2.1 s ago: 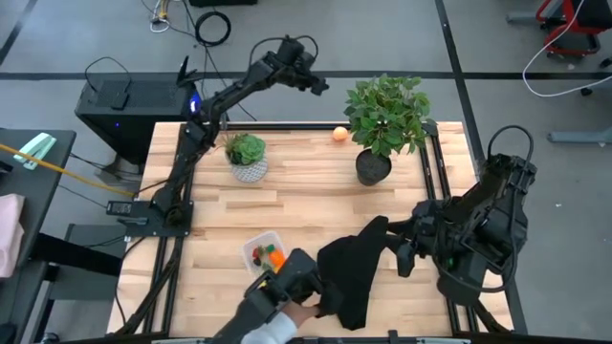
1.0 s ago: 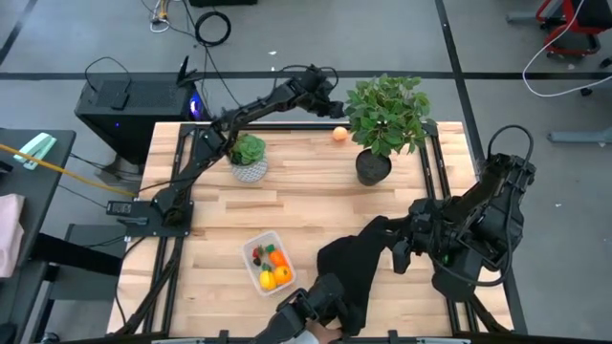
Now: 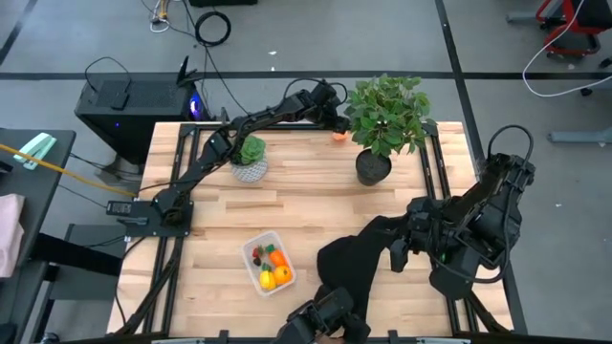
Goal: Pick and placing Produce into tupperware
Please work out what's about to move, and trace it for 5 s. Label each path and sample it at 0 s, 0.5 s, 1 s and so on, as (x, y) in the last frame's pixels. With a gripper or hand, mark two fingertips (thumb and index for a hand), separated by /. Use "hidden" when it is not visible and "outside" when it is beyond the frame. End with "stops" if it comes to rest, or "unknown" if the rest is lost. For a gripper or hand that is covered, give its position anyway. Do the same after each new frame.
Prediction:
toy peach: (339, 134) (339, 134) (339, 134) (339, 134) (342, 137) (350, 143) (353, 142) (353, 142) hidden (354, 142) (404, 164)
robot's left gripper: (341, 126)/(347, 128) (343, 125)/(347, 126) (346, 122)/(346, 122) (340, 122)/(340, 122) (339, 137)/(339, 137) (345, 131)/(345, 131) (354, 126)/(354, 126) (357, 125)/(357, 125) (359, 142)/(359, 142) (351, 124)/(351, 124) (357, 143)/(357, 143)
robot's right gripper: (370, 230)/(378, 221) (369, 229)/(376, 221) (368, 230)/(375, 221) (368, 230)/(374, 222) (367, 231)/(372, 224) (365, 233)/(370, 226) (364, 233)/(369, 226) (364, 233)/(368, 226) (362, 232)/(367, 225) (362, 227)/(366, 220) (361, 225)/(365, 219)

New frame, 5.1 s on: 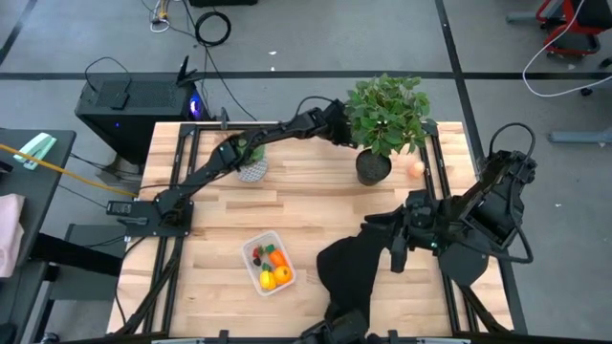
toy peach: (416, 169) (408, 182) stops
human hand: outside (356, 334)/(339, 331) (319, 326)/(314, 312) outside outside outside outside outside outside outside outside
robot's left gripper: (354, 141)/(354, 141) (357, 112)/(357, 112) (314, 40)/(315, 40) outside (280, 17)/(280, 17) (241, 70)/(241, 70) (229, 135)/(229, 135) (227, 162)/(227, 162) (232, 172)/(232, 172) (230, 169)/(230, 169) (230, 166)/(230, 167)
robot's right gripper: (362, 225)/(366, 218) (367, 230)/(370, 222) (371, 229)/(374, 222) (373, 228)/(375, 221) (376, 227)/(378, 220) (379, 226)/(381, 218) (375, 215)/(378, 209) (375, 211)/(378, 205) (387, 215)/(390, 210) (405, 242)/(407, 239) (424, 172)/(424, 171)

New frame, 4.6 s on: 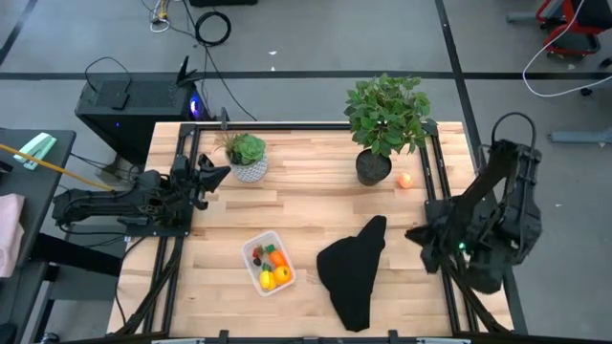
robot's left gripper: (230, 168)/(230, 168) (229, 165)/(229, 166) (228, 161)/(228, 162) stops
robot's right gripper: (407, 236)/(408, 234) (431, 160)/(431, 159) (435, 190)/(435, 190) (412, 174)/(411, 173) (506, 107)/(506, 107) (493, 164)/(493, 163) (427, 89)/(427, 88) (440, 90)/(440, 90) (474, 126)/(475, 125) (449, 143)/(451, 141) (434, 159)/(443, 156)

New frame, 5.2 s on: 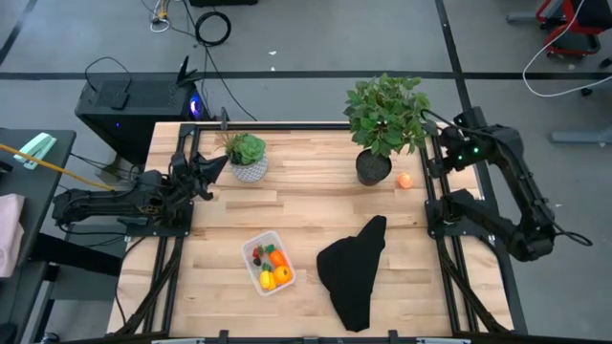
robot's right gripper: (432, 168)/(440, 165) (433, 172)/(442, 169) (427, 178)/(434, 174) (426, 189)/(434, 185) (427, 192)/(435, 189) (430, 198)/(436, 193) (433, 195)/(439, 189) (425, 195)/(430, 187) (414, 189)/(420, 182) (404, 188)/(411, 182) (401, 193)/(411, 184)

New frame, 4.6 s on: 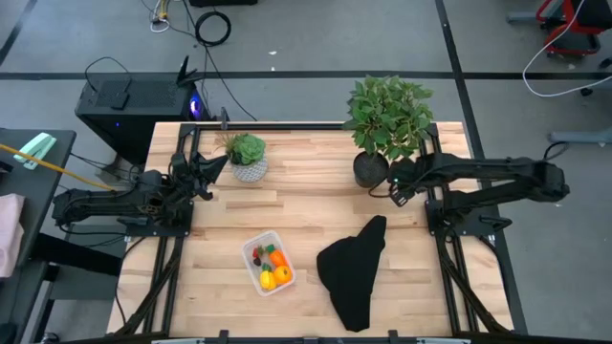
robot's right gripper: (405, 188)/(412, 182) (401, 194)/(412, 184) (399, 191)/(417, 178) (400, 188)/(416, 176) (397, 190)/(413, 178) (397, 189)/(412, 178) (400, 187)/(410, 180) (403, 189)/(413, 181) (403, 197)/(413, 188) (401, 212)/(409, 203) (367, 230)/(372, 220)

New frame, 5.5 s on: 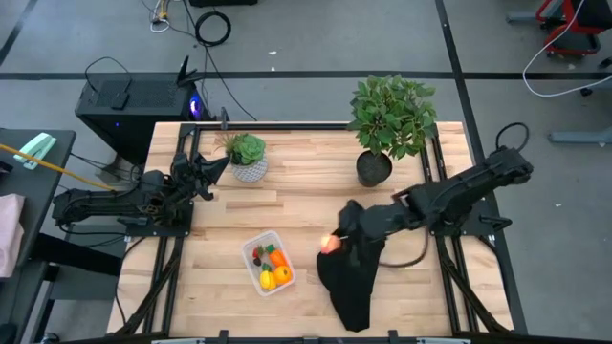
toy peach: (330, 244) (290, 239) (274, 250) (265, 251) (263, 249) (265, 252) (262, 256) stops
robot's right gripper: (330, 253)/(331, 238) (292, 250)/(291, 234) (273, 259)/(271, 243) (269, 264)/(267, 249) (266, 260)/(265, 244) (267, 261)/(265, 244) (267, 263)/(266, 245) (271, 259)/(271, 257) (277, 219)/(277, 219) (397, 153)/(397, 153) (437, 152)/(437, 152)

